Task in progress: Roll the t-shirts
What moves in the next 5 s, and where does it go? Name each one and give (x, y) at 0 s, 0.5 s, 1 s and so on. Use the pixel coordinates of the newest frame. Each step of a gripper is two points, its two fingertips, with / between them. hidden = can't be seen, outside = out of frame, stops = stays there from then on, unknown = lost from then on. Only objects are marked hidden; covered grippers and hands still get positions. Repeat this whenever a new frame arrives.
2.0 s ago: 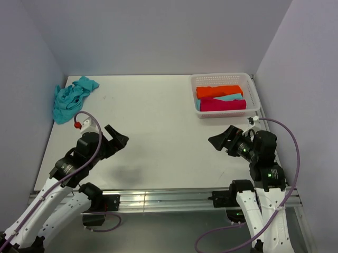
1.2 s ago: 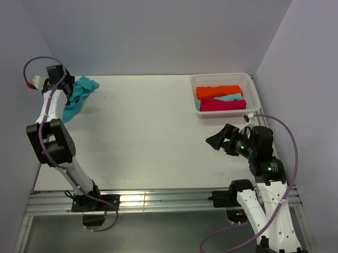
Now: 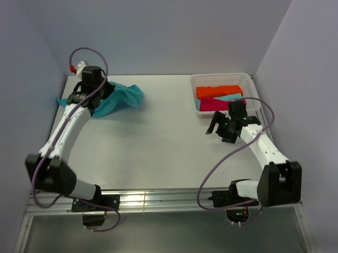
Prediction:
teal t-shirt: (105, 99) (117, 132) (117, 131) (129, 131) (149, 130) (155, 125) (154, 123) (154, 123) (153, 121) (152, 108) (150, 94)
white basket with rolled shirts: (225, 95) (224, 92) (230, 84) (232, 80) stops
robot's left gripper: (111, 86)/(111, 86) (101, 118)/(101, 118) (109, 127)/(109, 127) (137, 121)/(137, 121) (172, 109)/(172, 109) (181, 98)/(181, 98) (181, 98)/(181, 98) (180, 99)/(180, 99) (177, 100)/(177, 100) (171, 103)/(171, 103) (145, 66)/(145, 66)
robot's right gripper: (207, 133)/(221, 140) (204, 120)/(218, 127) (219, 104)/(231, 113) (201, 110)/(214, 117) (184, 131)/(192, 133) (179, 142)/(187, 144) (174, 150)/(180, 150) (174, 153)/(180, 152) (177, 152)/(177, 152) (178, 148)/(178, 148) (172, 134)/(172, 134)

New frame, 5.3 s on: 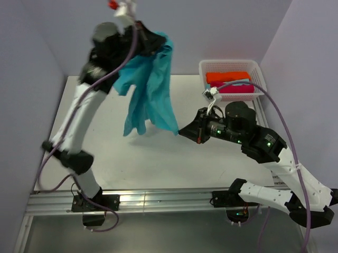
teal t-shirt: (149, 85) (164, 126) (165, 133) (165, 133) (165, 133) (165, 133) (165, 133) (165, 133) (166, 131) (167, 134) (167, 134)
robot's left gripper: (167, 41)/(167, 41) (179, 107)/(184, 105) (151, 88)/(163, 82) (130, 111)/(143, 104) (124, 114)/(139, 107) (120, 125)/(135, 119) (120, 127)/(135, 121) (118, 135)/(133, 128) (118, 147)/(132, 141) (120, 150)/(135, 146) (120, 149)/(136, 145)
robot's right gripper: (178, 131)/(178, 131) (180, 147)/(180, 147) (183, 139)/(191, 140) (174, 115)/(183, 117) (176, 118)/(182, 119) (174, 118)/(182, 119) (176, 118)/(181, 119) (173, 114)/(173, 114) (182, 96)/(182, 96) (196, 131)/(199, 132) (177, 115)/(185, 115)

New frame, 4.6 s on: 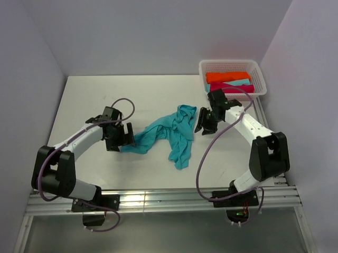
teal t-shirt: (167, 134) (167, 134) (167, 134) (167, 134) (168, 134) (170, 134) (171, 134) (171, 134) (171, 133) (171, 133) (158, 111)
robot's left gripper: (120, 150)/(135, 146) (121, 149)/(136, 145) (121, 146)/(136, 142) (121, 147)/(136, 144) (123, 144)/(137, 141) (123, 142)/(137, 138) (123, 143)/(137, 139) (123, 144)/(137, 140) (118, 149)/(130, 145) (125, 148)/(125, 148) (97, 93)/(97, 93)
robot's right gripper: (195, 131)/(202, 134) (174, 117)/(182, 117) (168, 128)/(177, 127) (172, 127)/(172, 127) (198, 139)/(200, 141) (207, 128)/(214, 132) (194, 129)/(200, 130) (193, 132)/(193, 132) (207, 112)/(207, 112) (205, 111)/(205, 111) (209, 67)/(209, 67)

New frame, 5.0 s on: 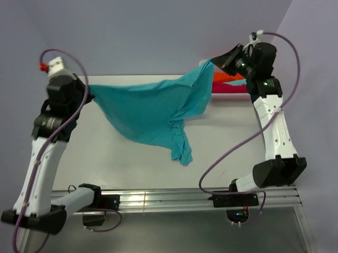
teal t-shirt: (157, 109) (150, 103) (155, 142) (143, 84) (141, 91) (153, 126) (155, 128) stops
robot's left gripper: (88, 87)/(88, 87) (56, 83)/(56, 83) (23, 89)/(23, 89) (67, 46)/(67, 46) (85, 104)/(85, 104) (113, 152)/(113, 152) (114, 160)/(114, 160) (113, 159)/(113, 159) (113, 163)/(113, 163) (116, 164)/(116, 164) (116, 162)/(116, 162)
robot's right gripper: (212, 60)/(212, 60) (225, 55)/(225, 55) (269, 70)/(269, 70) (215, 5)/(215, 5) (209, 62)/(209, 62) (201, 141)/(201, 141) (207, 160)/(207, 160) (208, 153)/(208, 153) (210, 136)/(210, 136) (207, 149)/(207, 149) (206, 160)/(206, 160)

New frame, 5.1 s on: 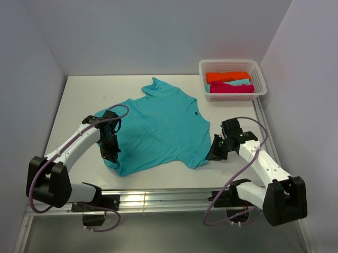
teal t-shirt: (155, 128) (155, 128) (155, 128) (158, 128) (166, 128) stops
robot's left gripper: (116, 162)/(116, 162) (116, 162)/(116, 162) (116, 162)/(116, 162) (117, 160)/(117, 160) (122, 166)/(122, 166) (123, 165)/(123, 165) (125, 164)/(125, 164) (125, 162)/(125, 162) (126, 162)/(126, 162) (126, 162)/(126, 162) (125, 166)/(125, 166)
robot's right gripper: (206, 158)/(207, 159) (207, 137)/(214, 140) (203, 124)/(209, 127) (211, 126)/(211, 126) (214, 123)/(222, 127) (224, 141)/(230, 146) (224, 156)/(229, 163) (225, 163)/(228, 169) (226, 161)/(229, 167) (227, 162)/(227, 163) (231, 147)/(231, 147)

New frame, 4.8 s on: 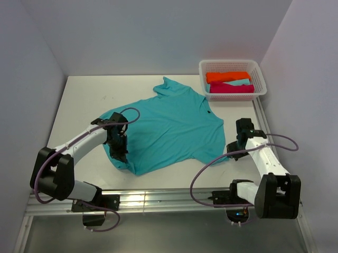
teal t-shirt: (166, 128) (165, 127) (163, 124) (162, 123) (161, 122) stops
robot's left gripper: (126, 162)/(126, 162) (123, 167)/(123, 167) (116, 161)/(116, 161) (114, 165)/(114, 165) (112, 164)/(112, 164) (112, 161)/(112, 161) (110, 159)/(110, 159) (110, 157)/(110, 157) (109, 157)/(109, 157) stops
robot's right gripper: (229, 157)/(229, 157) (230, 131)/(230, 131) (226, 121)/(226, 121) (219, 111)/(219, 111) (217, 103)/(217, 103) (212, 100)/(212, 100) (209, 94)/(209, 94) (206, 93)/(206, 93) (203, 91)/(203, 91) (199, 89)/(199, 89) (196, 86)/(196, 86)

